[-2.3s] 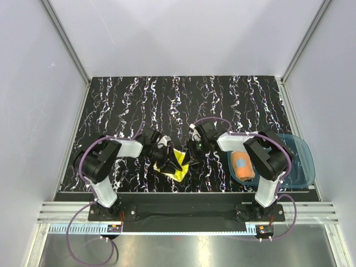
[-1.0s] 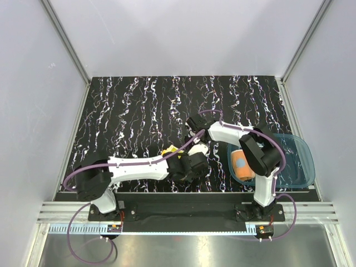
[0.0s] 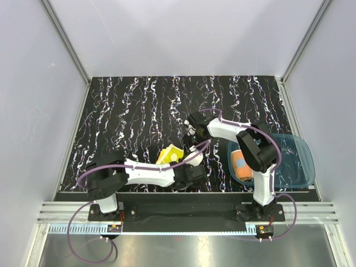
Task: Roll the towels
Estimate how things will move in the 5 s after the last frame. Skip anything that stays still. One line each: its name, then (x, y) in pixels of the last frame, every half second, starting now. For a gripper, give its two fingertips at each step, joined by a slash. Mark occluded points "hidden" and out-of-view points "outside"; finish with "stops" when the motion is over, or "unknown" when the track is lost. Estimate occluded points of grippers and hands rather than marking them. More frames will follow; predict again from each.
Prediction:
yellow patterned towel: (172, 160) (176, 161) (180, 162) (182, 162) (179, 161) (177, 161) (178, 160) (179, 159) (181, 159) (184, 161) (187, 163)
robot's left gripper: (177, 173)/(179, 174) (182, 176)/(184, 177) (182, 172)/(183, 173) (184, 172)/(185, 171) (180, 170)/(181, 169) (179, 170)/(180, 168) (174, 158)/(181, 158) (180, 165)/(188, 168) (179, 165)/(186, 169) (178, 167)/(184, 169) (180, 171)/(183, 172)
robot's right gripper: (184, 161)/(188, 162) (192, 157)/(199, 159) (201, 147)/(210, 149) (196, 154)/(205, 156) (184, 161)/(193, 163) (184, 161)/(184, 161) (188, 159)/(188, 159) (188, 158)/(189, 158) (188, 158)/(189, 158) (187, 157)/(189, 157) (188, 154)/(198, 155)

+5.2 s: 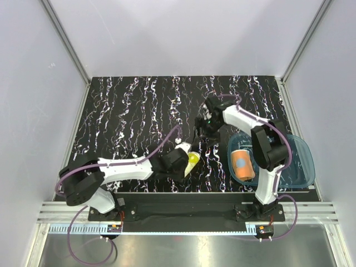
yellow patterned towel: (188, 164) (184, 163) (180, 163) (177, 163) (177, 159) (181, 151) (233, 148) (257, 153) (254, 162) (235, 165) (218, 158)
rolled orange towel: (243, 165) (243, 165) (243, 165) (243, 165) (243, 165) (243, 165) (243, 165) (243, 165) (239, 166) (222, 168) (201, 155)
translucent blue bin: (271, 161) (271, 161) (271, 161) (271, 161) (271, 161) (271, 161) (271, 161) (271, 161) (267, 161) (250, 161) (228, 154)
robot's left gripper: (180, 175)/(183, 176) (178, 174)/(180, 173) (178, 174)/(180, 172) (176, 174)/(177, 172) (174, 175)/(176, 173) (159, 159)/(168, 156) (144, 159)/(156, 158) (144, 159)/(156, 159) stops
robot's right gripper: (194, 144)/(206, 146) (196, 142)/(207, 145) (179, 160)/(190, 164) (175, 162)/(182, 165) (173, 163)/(175, 164) (180, 152)/(183, 152) (233, 145)/(236, 145) (258, 147)/(261, 147) (255, 160)/(258, 160) (229, 162)/(232, 161) (215, 156)/(218, 156)

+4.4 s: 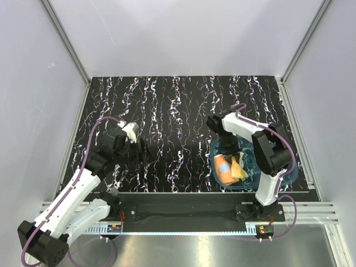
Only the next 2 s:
yellow patterned towel: (238, 166) (218, 158) stops
rolled orange towel: (225, 170) (201, 155) stops
translucent blue bin: (254, 162) (228, 154) stops
robot's left gripper: (142, 159)/(155, 159) (141, 159)/(154, 159) (140, 159)/(153, 158) (140, 158)/(153, 158) (135, 155)/(149, 154)
robot's right gripper: (234, 164)/(237, 163) (215, 155)/(218, 155) (209, 156)/(220, 156) (207, 144)/(223, 143) (210, 138)/(228, 139)

